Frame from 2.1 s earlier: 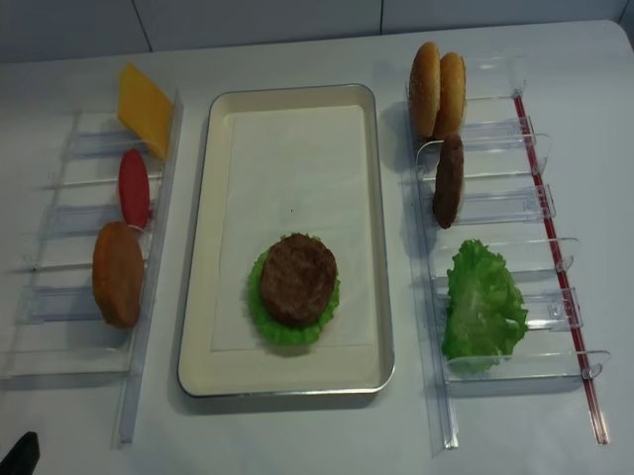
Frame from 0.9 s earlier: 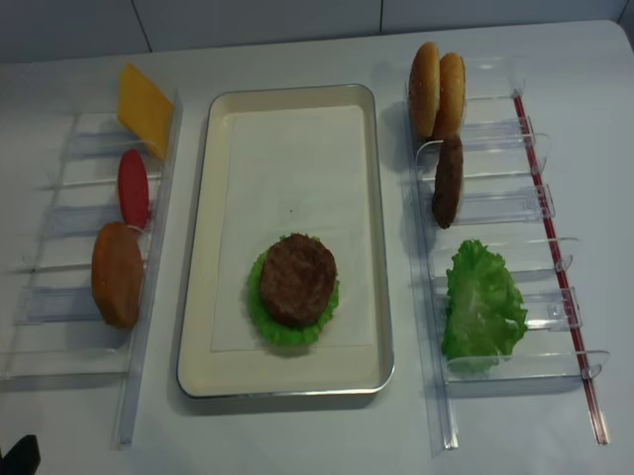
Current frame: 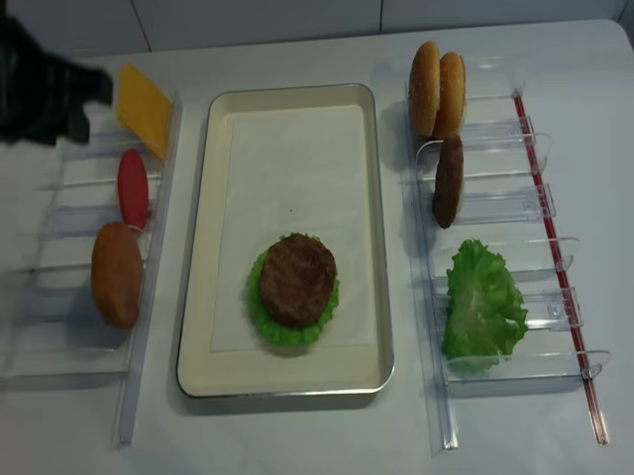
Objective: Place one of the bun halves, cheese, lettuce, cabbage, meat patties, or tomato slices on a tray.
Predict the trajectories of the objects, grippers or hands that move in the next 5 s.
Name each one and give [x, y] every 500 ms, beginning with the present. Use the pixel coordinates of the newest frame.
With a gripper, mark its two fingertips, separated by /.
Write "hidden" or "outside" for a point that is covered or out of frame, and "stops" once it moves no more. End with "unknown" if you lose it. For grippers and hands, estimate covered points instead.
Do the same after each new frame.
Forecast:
orange cheese slice: [145, 110] [145, 110] [145, 110] [145, 110] [145, 110] [141, 101] [130, 76] [175, 137] [257, 208] [303, 238] [307, 255]
black gripper: [67, 137]/[85, 139] [96, 89]/[119, 89] [113, 87]/[136, 88] [117, 92]/[139, 93] [124, 99]/[139, 101] [127, 96]/[136, 99] [117, 66]/[124, 68] [158, 128]/[166, 126] [239, 208]/[246, 205] [288, 241]/[295, 237] [289, 258]/[296, 255]

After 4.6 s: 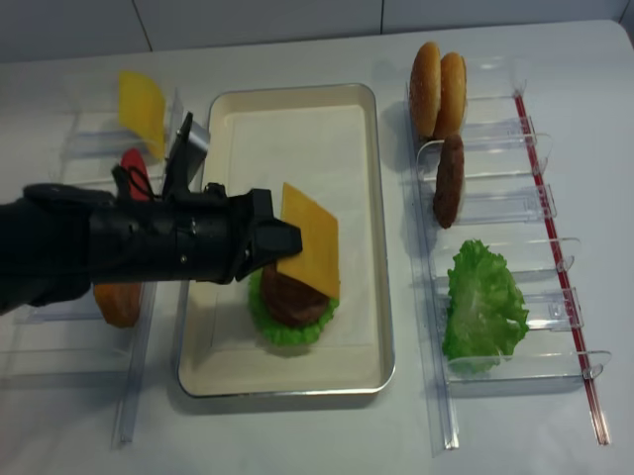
orange cheese slice: [308, 240] [307, 260] [302, 268] stops
black gripper: [294, 243]/[301, 239] [288, 264]/[294, 260] [281, 273]/[287, 269] [281, 275]/[288, 270] [279, 277]/[287, 270] [268, 276]/[280, 266] [211, 264]/[226, 259] [153, 220]/[172, 221] [83, 279]/[102, 279] [20, 365]/[40, 367] [14, 413]/[36, 426]

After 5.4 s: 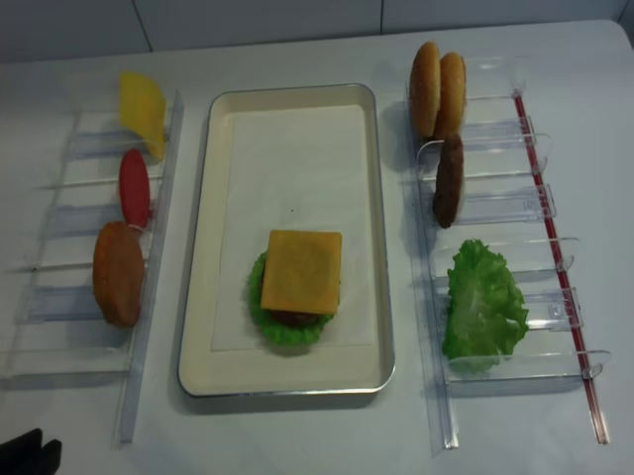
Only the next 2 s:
black gripper: [40, 430]/[58, 443] [28, 430]/[42, 439] [16, 430]/[25, 434] [8, 428]/[14, 431] [0, 426]/[4, 428]

